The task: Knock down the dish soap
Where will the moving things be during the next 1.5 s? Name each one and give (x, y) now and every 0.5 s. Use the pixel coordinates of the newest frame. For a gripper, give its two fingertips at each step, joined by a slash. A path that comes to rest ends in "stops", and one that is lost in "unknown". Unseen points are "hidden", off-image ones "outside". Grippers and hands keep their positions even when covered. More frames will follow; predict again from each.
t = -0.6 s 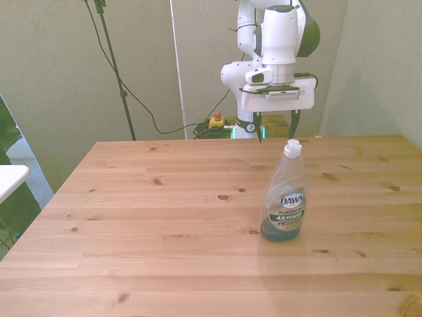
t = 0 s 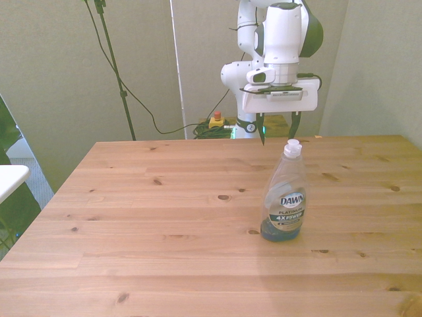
robot gripper: (263, 145)/(288, 145) (268, 155)/(283, 154) (266, 168)/(271, 168) (279, 185)/(282, 186)

